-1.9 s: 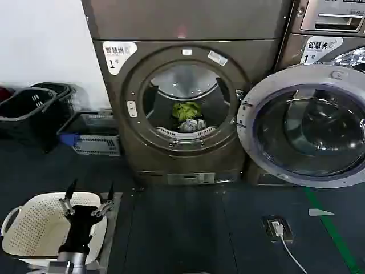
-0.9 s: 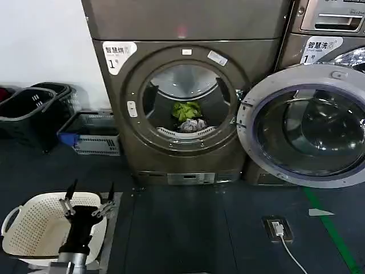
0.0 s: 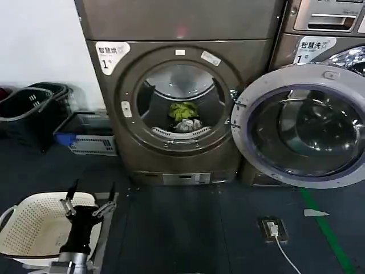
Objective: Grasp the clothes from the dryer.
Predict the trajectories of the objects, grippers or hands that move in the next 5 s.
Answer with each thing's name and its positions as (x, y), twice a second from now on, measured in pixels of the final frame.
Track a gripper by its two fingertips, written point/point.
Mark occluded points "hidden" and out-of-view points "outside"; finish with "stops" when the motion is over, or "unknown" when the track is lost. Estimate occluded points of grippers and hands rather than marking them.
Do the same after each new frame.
light gray garment: (188, 126) (185, 126) (179, 126) (177, 126) (173, 126) (169, 127) (166, 127) (163, 127) (161, 127) stops

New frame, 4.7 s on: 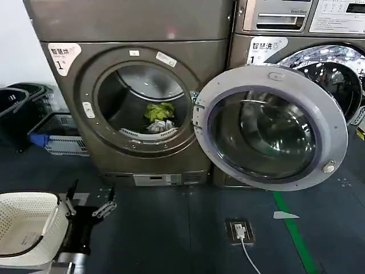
light gray garment: (160, 127) (160, 130) (159, 132) (161, 135) (160, 139) (159, 142) (159, 145) (159, 149) (158, 153) (159, 158) (158, 163)

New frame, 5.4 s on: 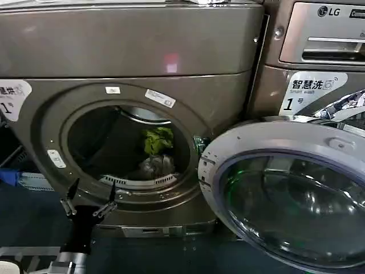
black two-finger gripper: (79, 178)/(115, 181) (78, 178)/(113, 182) (78, 177)/(114, 181) (82, 170)/(117, 174) (85, 162)/(120, 167) (100, 152)/(133, 158) (110, 142)/(141, 148) (119, 134)/(148, 138) (131, 125)/(155, 132) (142, 124)/(159, 137) (150, 132)/(157, 148)

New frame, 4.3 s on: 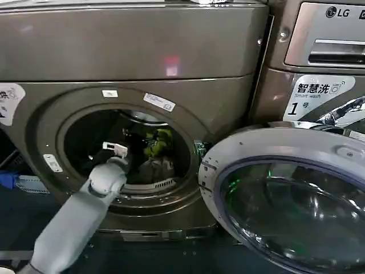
black two-finger gripper: (139, 121)/(159, 132) (147, 129)/(158, 144) (155, 136)/(157, 155) (162, 143)/(156, 164) (163, 146)/(156, 167) (164, 149)/(157, 169) (165, 150)/(158, 170) (165, 149)/(158, 169) (165, 148)/(158, 168) (163, 149)/(156, 168) (160, 150)/(153, 169)

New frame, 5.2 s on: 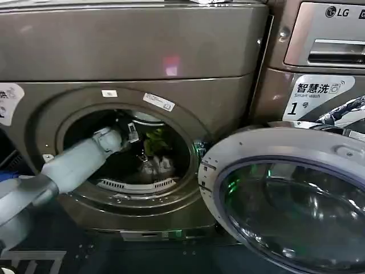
light gray garment: (157, 171) (157, 171) (157, 171) (157, 171) (157, 171) (157, 171) (157, 170) (157, 169) (158, 163) (162, 155) (158, 147)
black two-finger gripper: (159, 151)/(151, 169) (160, 152)/(150, 169) (160, 153)/(150, 169) (161, 155)/(150, 170) (161, 158)/(152, 172) (159, 163)/(155, 171) (158, 164)/(156, 167) (160, 157)/(157, 160) (166, 142)/(164, 145) (164, 126)/(166, 128) (147, 116)/(150, 117)

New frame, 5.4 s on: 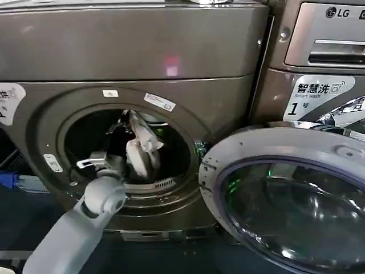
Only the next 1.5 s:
light gray garment: (143, 146) (141, 149) (138, 151) (136, 152)
black two-finger gripper: (126, 111)/(129, 111) (122, 111)/(126, 112) (118, 112)/(122, 113) (116, 112)/(119, 114)

